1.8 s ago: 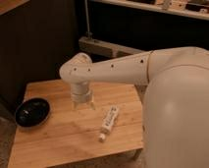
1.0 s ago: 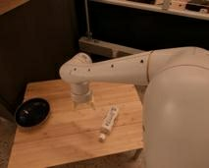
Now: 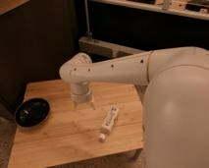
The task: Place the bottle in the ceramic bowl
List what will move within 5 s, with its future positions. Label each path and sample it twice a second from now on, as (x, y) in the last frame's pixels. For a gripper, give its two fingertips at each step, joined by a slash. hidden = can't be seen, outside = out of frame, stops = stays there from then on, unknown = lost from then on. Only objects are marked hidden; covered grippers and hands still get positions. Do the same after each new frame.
white plastic bottle: (109, 123) (109, 123) (109, 123) (109, 123) (109, 123) (109, 123) (109, 123) (107, 121) (99, 109) (84, 92) (67, 81)
robot's right gripper: (74, 109)/(94, 107) (77, 107)/(97, 107) (90, 104)/(109, 108) (98, 107)/(115, 112) (101, 111)/(118, 117) (101, 115)/(118, 121) (100, 118)/(116, 124) (100, 120)/(110, 124) (100, 112)/(102, 112) (84, 94)/(85, 95) (67, 85)/(69, 85)

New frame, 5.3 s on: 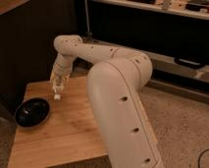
white plastic bottle: (59, 79) (52, 83) (52, 83) (52, 83) (52, 83) (52, 83) (55, 82) (51, 77) (40, 77) (34, 84) (35, 89)
robot's right gripper: (58, 83)/(60, 83) (51, 85)/(52, 86) (51, 86)/(52, 86) (51, 86)/(52, 86) (51, 86)/(52, 86) (51, 86)/(52, 86) (52, 86)/(54, 86) (53, 79)/(54, 79) (38, 77)/(40, 77) (33, 88)/(34, 88) (32, 94)/(38, 94)

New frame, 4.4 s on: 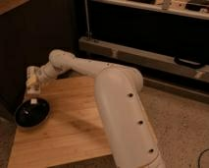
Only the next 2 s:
white plastic bottle: (33, 83) (35, 88) (36, 92) (35, 97) (24, 107)
robot's right gripper: (33, 86)/(34, 86) (33, 94)/(37, 94) (26, 95)/(43, 94) (26, 96)/(47, 95) (26, 96)/(47, 95)

